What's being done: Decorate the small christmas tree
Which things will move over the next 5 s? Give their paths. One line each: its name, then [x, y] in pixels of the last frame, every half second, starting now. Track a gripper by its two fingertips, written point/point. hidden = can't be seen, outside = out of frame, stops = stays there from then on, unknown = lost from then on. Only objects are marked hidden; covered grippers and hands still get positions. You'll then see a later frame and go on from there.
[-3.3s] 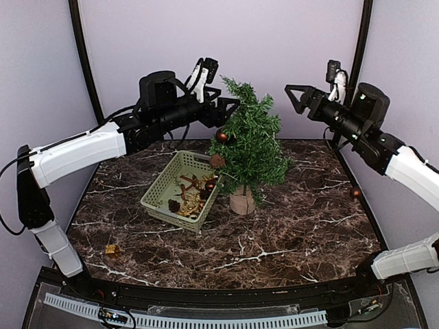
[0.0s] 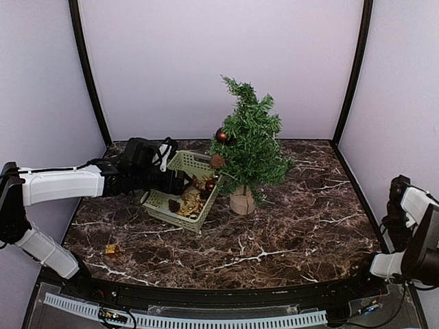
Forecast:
brown pine cone ornament: [174, 206] [174, 206] [174, 206] [174, 206] [174, 206] [173, 200] [172, 182] [184, 164] [220, 153] [248, 142] [246, 136]
left gripper: [193, 181]/[185, 173] [194, 178]/[188, 171] [184, 194]/[185, 186] [178, 206]/[181, 197] [176, 208]/[179, 202] [176, 201]/[177, 196] [175, 180]/[175, 176] [188, 159]/[186, 155] [224, 146]/[220, 141] [251, 137]/[244, 129] [250, 130]/[242, 123]
right gripper: [384, 230]/[387, 223] [343, 178]/[347, 171] [336, 154]/[339, 148] [337, 155]/[340, 149] [337, 155]/[340, 149] [338, 155]/[341, 149] [339, 158]/[340, 148] [334, 149]/[334, 138] [314, 130]/[317, 125] [294, 127]/[296, 123] [282, 130]/[284, 126]

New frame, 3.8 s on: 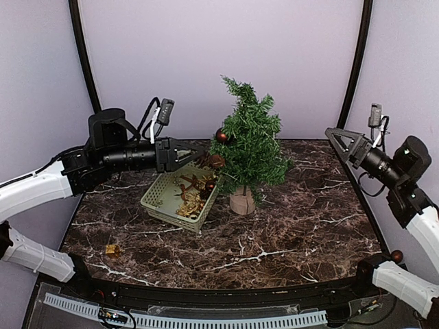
brown pine cone ornament: [202, 158] [248, 144] [246, 138] [245, 132] [244, 128] [244, 129] [244, 129] [274, 144] [285, 135] [270, 143] [265, 152]
left gripper: [206, 150]/[203, 147] [251, 139]/[244, 131] [251, 133]/[243, 125] [250, 127]/[241, 119] [249, 123]/[240, 115] [249, 123]/[240, 116] [250, 123]/[240, 116] [254, 123]/[235, 109] [260, 113]/[243, 103] [261, 127]/[257, 124] [264, 133]/[262, 132]
right gripper: [325, 132]/[328, 128] [299, 126]/[301, 121] [286, 129]/[289, 125] [274, 132]/[276, 128] [267, 133]/[269, 130] [266, 132]/[268, 129] [265, 130]/[267, 127] [274, 121]/[274, 119] [277, 112]/[277, 110] [267, 120]/[268, 118] [264, 129]/[264, 127]

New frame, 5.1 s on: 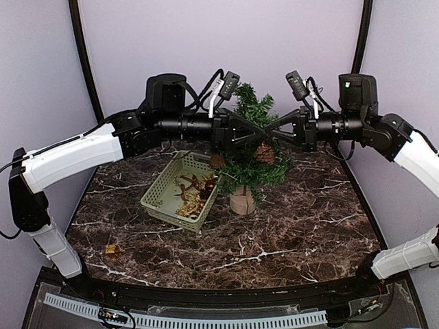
brown pine cone ornament: [265, 154] [265, 158] [272, 161] [272, 158] [264, 157] [264, 155] [265, 152] [266, 152] [265, 157] stops
left gripper: [264, 134]/[263, 132] [264, 136]/[263, 134] [269, 147]/[267, 144] [269, 151]/[268, 148] [272, 150]/[267, 142] [273, 144]/[268, 138] [272, 138]/[271, 136] [270, 138]/[269, 137] [269, 143]/[268, 142] stops

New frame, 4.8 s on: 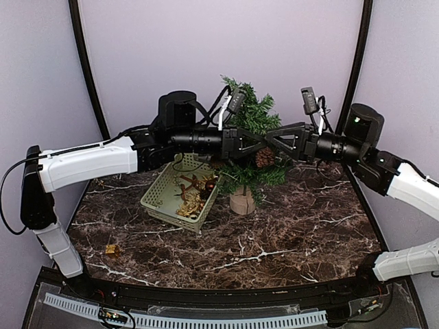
brown pine cone ornament: [265, 157] [264, 156] [264, 157] [264, 157] [264, 157] [261, 158] [255, 160] [256, 159] [257, 160] [258, 162] [262, 161]
left gripper: [268, 143]/[267, 141] [267, 142]/[266, 141] [266, 142]/[265, 141] [266, 143]/[265, 141] [266, 143]/[265, 141] [263, 144]/[262, 142] [258, 145]/[257, 144] [260, 144]/[259, 142] [261, 145]/[260, 144] stops

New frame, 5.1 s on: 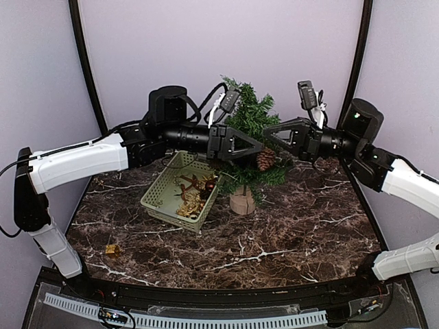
brown pine cone ornament: [265, 159] [261, 152] [267, 153] [262, 160] [256, 166] [255, 169] [253, 169] [253, 171] [251, 171] [247, 171] [243, 171]
left gripper: [263, 147]/[263, 145] [255, 143]/[254, 140] [250, 146]/[248, 143] [256, 155]/[249, 147] [261, 162]/[253, 152] [260, 161]/[256, 156] [260, 158]/[259, 156] [259, 157]/[258, 155] [255, 156]/[255, 154] [252, 156]/[251, 155] [249, 156]/[248, 155]
right gripper: [263, 132]/[263, 130] [263, 133]/[263, 131] [267, 134]/[268, 132] [264, 140]/[264, 138] [258, 146]/[259, 144] [254, 149]/[255, 147] [253, 149]/[254, 147] [253, 149]/[254, 147] [253, 150]/[254, 148] stops

